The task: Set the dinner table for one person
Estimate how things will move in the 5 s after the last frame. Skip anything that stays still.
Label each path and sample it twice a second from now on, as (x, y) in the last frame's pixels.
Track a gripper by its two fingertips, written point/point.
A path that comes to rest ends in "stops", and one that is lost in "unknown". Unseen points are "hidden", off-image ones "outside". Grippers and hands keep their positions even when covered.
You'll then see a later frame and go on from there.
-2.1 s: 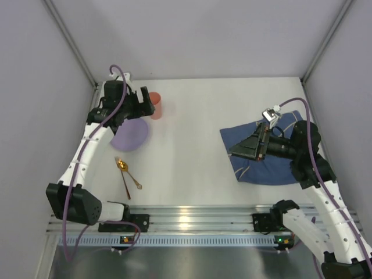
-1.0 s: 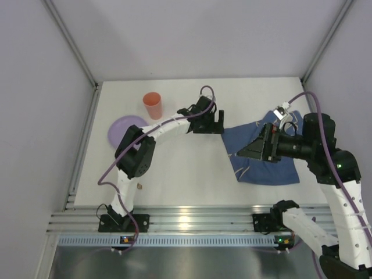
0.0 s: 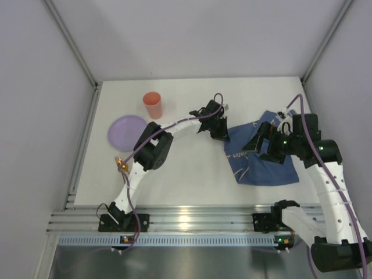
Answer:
blue cloth placemat: (266, 151) (230, 151) (222, 154) (221, 155) (222, 155) (211, 158) (203, 165) (199, 166) (199, 166) (200, 165) (212, 155)
robot's left gripper: (228, 141)/(228, 141) (185, 155)/(185, 155) (185, 160)/(185, 160) (187, 159)/(187, 159) (175, 159)/(175, 159) (153, 175)/(153, 175) (143, 193)/(154, 182) (144, 185)/(157, 174) (144, 182)/(158, 174) (145, 180)/(159, 172) (146, 179)/(160, 172)
robot's right gripper: (243, 149)/(259, 157) (239, 153)/(255, 162) (228, 132)/(242, 141) (222, 145)/(223, 145) (253, 138)/(253, 138) (264, 155)/(264, 155) (244, 151)/(262, 155) (240, 127)/(258, 131) (230, 139)/(243, 141) (238, 138)/(238, 138) (249, 109)/(249, 109)

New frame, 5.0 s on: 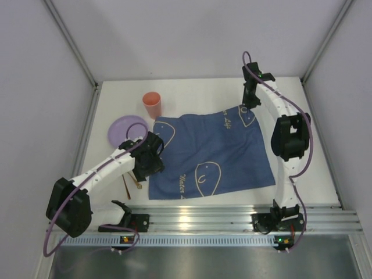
salmon pink cup: (153, 105) (153, 105) (153, 105) (153, 105) (153, 105) (160, 101) (189, 113) (207, 123) (217, 128) (251, 120) (254, 123)
robot's left gripper: (146, 179)/(160, 172) (144, 179)/(158, 171) (139, 155)/(158, 145) (129, 107)/(144, 98) (141, 105)/(151, 101) (145, 101)/(145, 101) (175, 103)/(175, 103) (197, 114)/(197, 114) (192, 116)/(210, 117) (137, 128)/(158, 122) (130, 132)/(150, 125)
robot's right gripper: (249, 109)/(249, 109) (262, 120)/(262, 120) (249, 113)/(268, 116) (237, 139)/(259, 141) (248, 148)/(270, 150) (239, 138)/(261, 140) (210, 101)/(229, 102) (210, 122)/(222, 123) (226, 128)/(226, 128) (264, 119)/(264, 119) (264, 123)/(264, 123)

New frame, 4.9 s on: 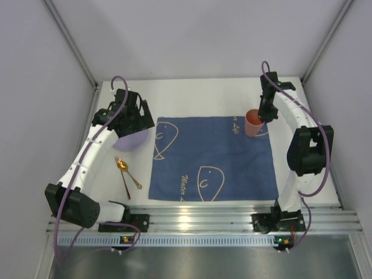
purple plate: (128, 133) (128, 133) (128, 133) (133, 128) (150, 125) (200, 137) (206, 159) stops
robot's left gripper: (131, 132)/(151, 125) (121, 145)/(138, 133) (120, 151)/(133, 137) (128, 149)/(132, 144) (135, 136)/(135, 136) (180, 137)/(180, 137) (179, 160)/(193, 158) (129, 159)/(144, 149) (129, 185)/(139, 176) (126, 182)/(134, 174) (130, 167)/(130, 167)
robot's right gripper: (264, 123)/(264, 123) (256, 116)/(275, 120) (271, 115)/(295, 122) (270, 128)/(294, 134) (270, 125)/(294, 131) (270, 130)/(294, 136) (266, 142)/(289, 147) (261, 145)/(284, 149) (255, 148)/(279, 149) stops

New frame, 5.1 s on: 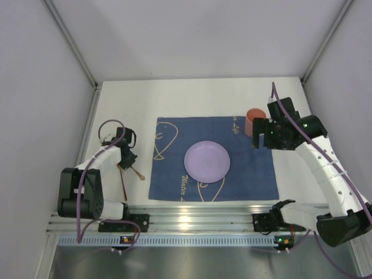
gold spoon: (131, 167) (157, 133) (203, 128) (218, 127) (222, 132) (232, 150) (242, 160) (245, 162) stops
robot's left gripper: (130, 166)/(130, 166) (158, 122)/(158, 122) (204, 126)/(204, 126) (217, 124)/(217, 124) (207, 130)/(225, 126) (174, 139)/(192, 133) (166, 135)/(184, 129) (143, 147)/(161, 138) (139, 147)/(157, 138) (110, 169)/(125, 156) (112, 164)/(127, 155)
robot's right gripper: (254, 146)/(278, 147) (225, 142)/(244, 142) (210, 145)/(223, 147) (214, 147)/(217, 147) (223, 148)/(223, 148) (240, 170)/(240, 170) (245, 172)/(245, 172) (243, 174)/(243, 174) (239, 170)/(251, 180) (249, 154)/(264, 163) (252, 163)/(268, 172)

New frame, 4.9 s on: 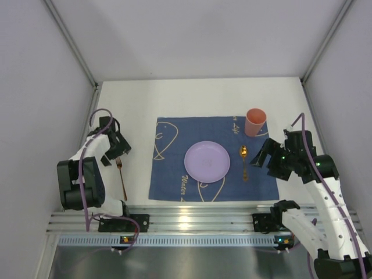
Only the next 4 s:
copper fork: (121, 177) (123, 176) (124, 174) (126, 165) (154, 149) (170, 158) stops
robot's left gripper: (111, 164)/(126, 154) (117, 160)/(126, 155) (119, 155)/(123, 154) (117, 147)/(121, 146) (153, 124)/(157, 124) (170, 135)/(173, 135) (164, 139)/(171, 137) (156, 112)/(174, 109) (143, 143)/(163, 142)
robot's right gripper: (252, 163)/(268, 172) (252, 164)/(269, 173) (253, 164)/(270, 173) (253, 163)/(270, 173) (252, 163)/(269, 172) (255, 167)/(272, 174) (256, 168)/(275, 176) (259, 154)/(280, 159) (268, 169)/(289, 174)

